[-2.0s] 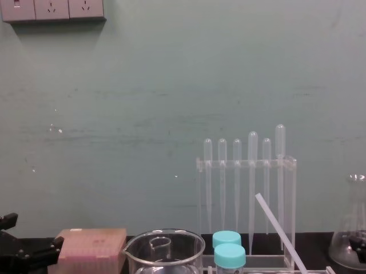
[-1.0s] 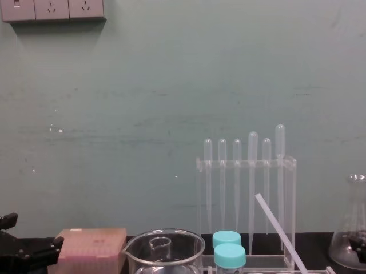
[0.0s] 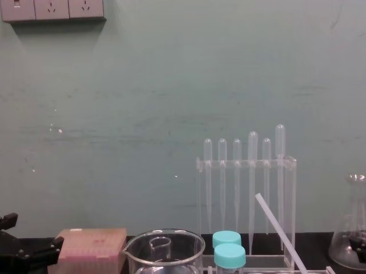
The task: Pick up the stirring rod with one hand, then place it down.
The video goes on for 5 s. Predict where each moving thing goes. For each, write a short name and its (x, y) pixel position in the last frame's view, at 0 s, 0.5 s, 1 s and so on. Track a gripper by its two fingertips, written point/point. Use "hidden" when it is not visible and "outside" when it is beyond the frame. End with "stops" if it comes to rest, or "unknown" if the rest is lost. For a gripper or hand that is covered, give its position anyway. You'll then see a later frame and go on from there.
white stirring rod: (298, 260) (298, 260) (298, 260) (298, 260) (298, 260) (298, 260) (298, 260) (298, 254) (298, 239) (299, 187) (308, 161)
right black gripper: (352, 241)/(365, 224) (353, 197)/(365, 177) (293, 201)/(321, 173) (262, 227)/(285, 200) (262, 247)/(272, 222) (261, 244)/(271, 223) (260, 236)/(266, 226) (259, 224)/(264, 220) (261, 205)/(265, 201) (269, 150)/(275, 145) (284, 120)/(291, 115)

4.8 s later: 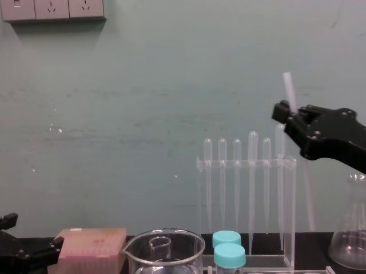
white stirring rod: (300, 151) (317, 173) (318, 176) (318, 177) (318, 177) (318, 177) (318, 177) (318, 177) (318, 177) (318, 177) (317, 183)
right black gripper: (275, 111)/(281, 107) (295, 131)/(302, 126) (295, 134)/(303, 129) (295, 134)/(303, 130) (295, 134)/(303, 130) (295, 134)/(303, 130) (295, 134)/(303, 130) (295, 134)/(303, 130) (295, 134)/(303, 130) (295, 134)/(303, 129) (291, 139)/(299, 135)

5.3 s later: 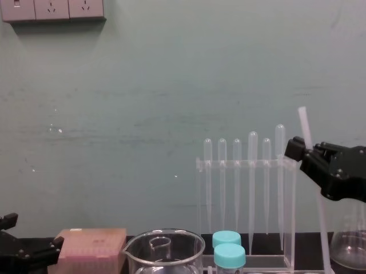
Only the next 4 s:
white stirring rod: (316, 190) (307, 211) (301, 243) (301, 251) (297, 252) (299, 259) stops
right black gripper: (288, 148)/(295, 143) (277, 170)/(284, 166) (269, 205)/(276, 200) (267, 214)/(273, 209) (260, 217)/(272, 207) (253, 221)/(277, 203) (259, 152)/(291, 131) (338, 178)/(365, 159) (340, 213)/(365, 196)

